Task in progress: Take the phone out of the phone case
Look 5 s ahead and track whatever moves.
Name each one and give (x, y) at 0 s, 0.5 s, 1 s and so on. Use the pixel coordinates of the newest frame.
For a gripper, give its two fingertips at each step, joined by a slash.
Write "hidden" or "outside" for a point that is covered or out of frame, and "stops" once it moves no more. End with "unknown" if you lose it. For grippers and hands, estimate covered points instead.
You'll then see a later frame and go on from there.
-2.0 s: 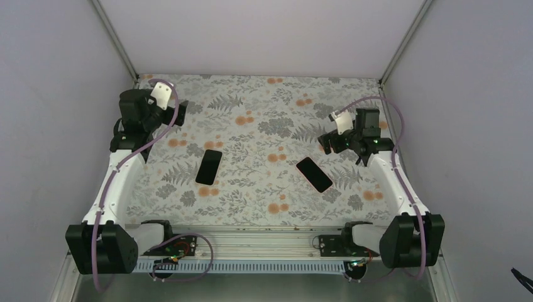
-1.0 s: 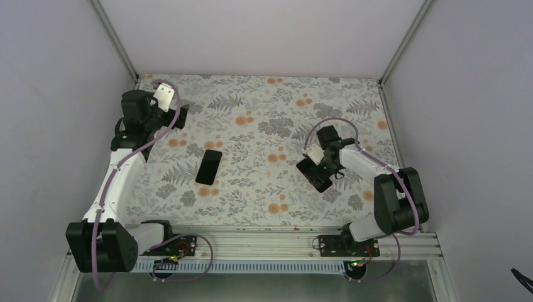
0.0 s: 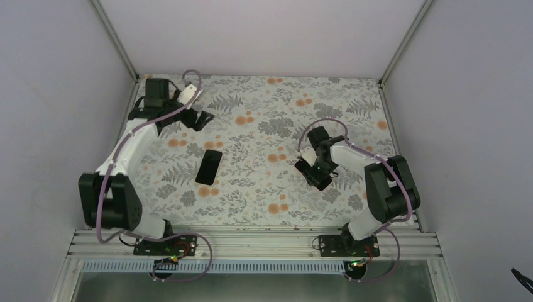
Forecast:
black phone: (312, 174) (283, 155) (265, 142) (252, 135) (248, 138) (248, 129) (257, 133) (258, 133) (258, 133) (260, 132) (260, 141)
pink phone case: (312, 174) (283, 155) (265, 142) (252, 135) (248, 138) (248, 129) (257, 133) (258, 133) (258, 133) (260, 132) (260, 141)
robot's left gripper: (194, 100)/(212, 116) (242, 129)/(245, 134) (247, 128)/(250, 131) (251, 128)/(253, 130) (250, 132)/(250, 132) (246, 126)/(247, 128) (255, 131)/(255, 134) (255, 130)/(255, 132) (254, 129)/(255, 132) (258, 129)/(258, 132) (259, 130)/(259, 133)
robot's right gripper: (310, 182)/(322, 171) (284, 162)/(295, 147) (264, 150)/(274, 134) (253, 142)/(263, 126) (251, 144)/(262, 127) (279, 134)/(294, 110) (282, 144)/(293, 122) (279, 140)/(289, 119) (277, 135)/(287, 116) (279, 133)/(289, 114) (281, 133)/(288, 112)

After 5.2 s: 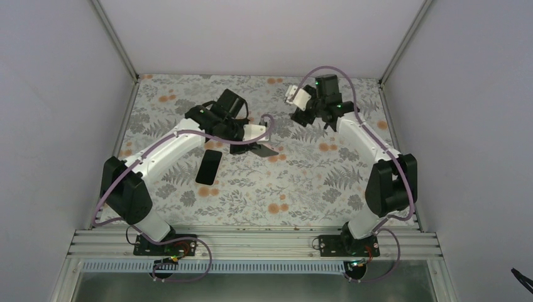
black phone: (259, 148) (260, 153) (261, 151) (261, 150) (261, 149) (261, 146) (261, 144) (254, 149) (248, 150) (248, 143) (267, 110)
pink phone case: (259, 148) (260, 153) (261, 151) (261, 150) (261, 149) (261, 146) (261, 144) (254, 149) (248, 150) (248, 143) (267, 110)
robot's left gripper: (259, 144)/(259, 147) (259, 150)/(259, 153) (261, 147)/(261, 149) (261, 146)/(260, 149) (260, 145)/(260, 148) (260, 144)/(259, 147) (261, 140)/(261, 143) (255, 147)/(255, 150) (249, 145)/(250, 148) (245, 138)/(247, 145) (250, 92)/(259, 123)
robot's right gripper: (290, 115)/(300, 94) (293, 127)/(301, 105) (283, 160)/(286, 138) (281, 156)/(285, 135) (280, 154)/(284, 133) (280, 151)/(285, 130) (278, 143)/(284, 123) (268, 154)/(271, 133) (256, 150)/(256, 134) (252, 147)/(252, 146) (281, 112)/(281, 111)

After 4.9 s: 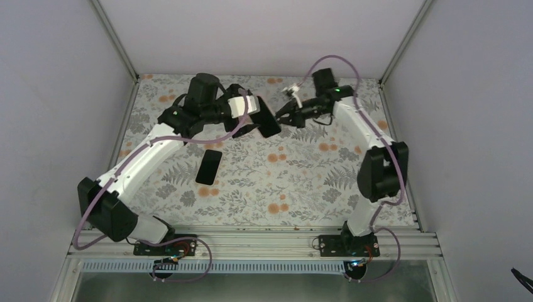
black phone: (264, 117) (283, 67) (288, 65) (289, 63) (289, 60) (285, 56) (282, 55) (279, 57) (279, 62) (272, 77) (241, 103)
pink phone case: (264, 117) (284, 67) (289, 65) (290, 63) (290, 60) (287, 57) (284, 55) (282, 58) (282, 64) (290, 77) (305, 104)
robot's left gripper: (251, 95)/(259, 125) (273, 82)/(287, 111) (275, 72)/(292, 95) (278, 67)/(296, 89) (273, 64)/(293, 83) (257, 54)/(278, 69) (261, 64)/(276, 74) (268, 70)/(275, 75) (272, 77)/(273, 78) (270, 84)/(271, 86) (232, 114)/(233, 115)
robot's right gripper: (273, 120)/(274, 119) (293, 76)/(295, 76) (296, 75)/(298, 75) (296, 75)/(297, 75) (296, 71)/(297, 71) (284, 71)/(286, 70) (279, 74)/(280, 74) (276, 74)/(277, 74) (276, 78)/(277, 78) (293, 85)/(295, 85) (313, 117)/(314, 116)

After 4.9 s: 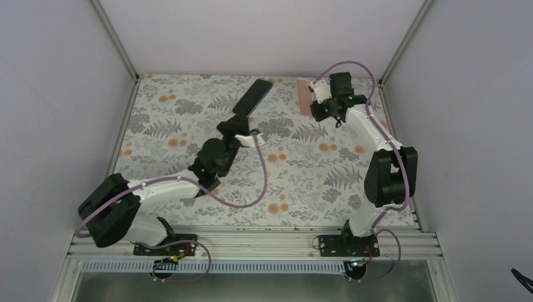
black phone: (252, 98) (175, 128) (177, 155) (190, 161) (191, 161) (191, 161) (191, 161) (190, 161) (190, 162) (192, 168) (205, 177)
pink phone case: (306, 97) (301, 148) (309, 149) stops
robot's left gripper: (245, 108)/(246, 110) (174, 134)/(175, 136) (175, 147)/(176, 162) (198, 121)/(206, 148) (184, 116)/(197, 138) (196, 135)/(199, 138) (199, 139)/(199, 139) (211, 139)/(211, 139) (215, 142)/(215, 142) (211, 146)/(211, 146) (202, 151)/(202, 151)
robot's right gripper: (313, 109)/(315, 108) (310, 158)/(311, 158) (318, 158)/(334, 153) (316, 139)/(336, 128) (283, 168)/(294, 149) (243, 166)/(244, 163) (216, 197)/(216, 196) (206, 192)/(206, 192) (210, 187)/(210, 186) (222, 181)/(222, 180) (239, 168)/(239, 167)

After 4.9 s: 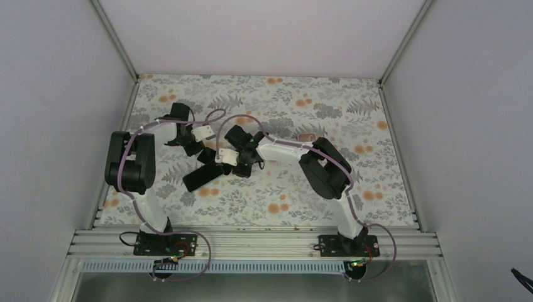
black phone: (202, 176) (219, 181) (222, 182) (219, 187) (213, 199) stops
black phone in cream case: (215, 161) (224, 162) (226, 163) (225, 165) (227, 170) (227, 171) (227, 171) (228, 171) (228, 171) (230, 168) (238, 159)
robot's left gripper: (203, 149)/(203, 150) (194, 153)/(201, 163) (170, 138)/(182, 149) (162, 136)/(174, 146) (158, 138)/(171, 148) (154, 139)/(168, 148) (155, 139)/(168, 148) (151, 142)/(166, 151) (152, 143)/(167, 151) (162, 145)/(175, 153) (192, 142)/(200, 147)
robot's right gripper: (236, 170)/(236, 170) (242, 163)/(246, 145) (243, 154)/(243, 153) (234, 166)/(234, 166) (230, 186)/(230, 185) (231, 186)/(232, 168) (215, 167)/(222, 145) (212, 171)/(222, 150) (218, 177)/(227, 156) (221, 172)/(228, 156) (224, 153)/(231, 139)

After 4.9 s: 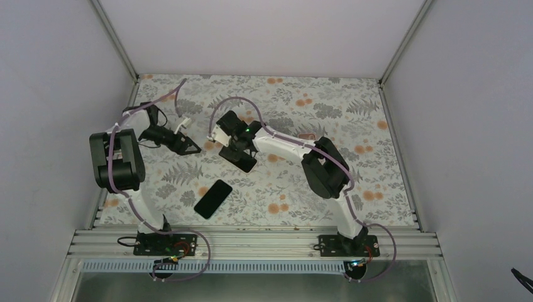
black phone in cream case: (238, 159) (238, 159) (238, 159) (237, 159) (235, 154) (229, 149) (224, 148) (226, 135) (240, 126) (240, 131) (240, 132)
robot's left gripper: (191, 144)/(200, 150) (192, 139)/(201, 144) (193, 139)/(202, 143) (200, 141)/(209, 144) (208, 147)/(217, 147) (213, 144)/(219, 144) (218, 145)/(220, 145) (221, 141)/(221, 141) (231, 123)/(231, 125) (232, 131)/(232, 133) (232, 130)/(232, 132)
robot's right gripper: (226, 154)/(232, 142) (225, 160)/(236, 138) (233, 168)/(244, 149) (235, 166)/(243, 152) (235, 163)/(244, 148) (223, 155)/(232, 139) (221, 155)/(230, 139) (231, 152)/(241, 131) (262, 144)/(267, 123) (266, 136)/(271, 118) (264, 140)/(268, 123)

